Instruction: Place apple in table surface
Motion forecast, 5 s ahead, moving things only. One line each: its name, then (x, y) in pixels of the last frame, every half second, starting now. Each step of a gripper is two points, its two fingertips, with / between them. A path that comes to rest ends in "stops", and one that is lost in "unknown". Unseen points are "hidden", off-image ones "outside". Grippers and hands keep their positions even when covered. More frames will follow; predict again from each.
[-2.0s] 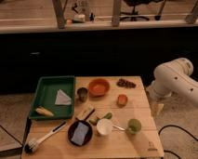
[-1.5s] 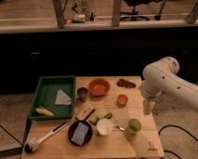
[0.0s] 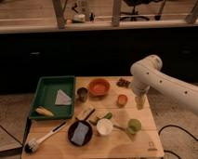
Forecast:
robot's right gripper: (140, 109)/(130, 90) (139, 108)/(129, 89) (139, 107)/(129, 89) (139, 106)/(128, 89) (139, 105)/(127, 89) (138, 106)/(127, 90) (137, 106)/(125, 91) (136, 107)/(124, 93) (136, 108)/(123, 94) stops

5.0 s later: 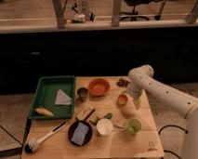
robot's right gripper: (137, 109)/(123, 95) (137, 110)/(123, 96) (138, 110)/(124, 97) (138, 111)/(123, 98) (138, 111)/(123, 97) (136, 110)/(122, 96) (134, 108)/(119, 95) (131, 108)/(118, 98) (126, 105)/(122, 102) (124, 104)/(123, 103) (124, 104)/(124, 103)

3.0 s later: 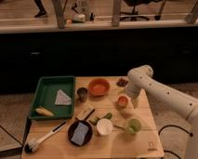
robot's right gripper: (134, 108)/(119, 95) (131, 108)/(118, 98) (126, 105)/(122, 102) (124, 104)/(123, 103) (124, 104)/(124, 103) (125, 102)/(124, 102) (126, 101)/(125, 100) (126, 101)/(124, 99) stops

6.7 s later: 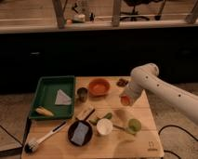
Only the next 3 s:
red apple: (126, 101) (125, 104) (125, 107) stops
robot's right gripper: (127, 102)/(126, 102) (126, 106)/(125, 106) (125, 110)/(124, 109) (124, 110)/(123, 109) (129, 113)/(119, 105) (133, 114)/(116, 102) (133, 114)/(116, 102)

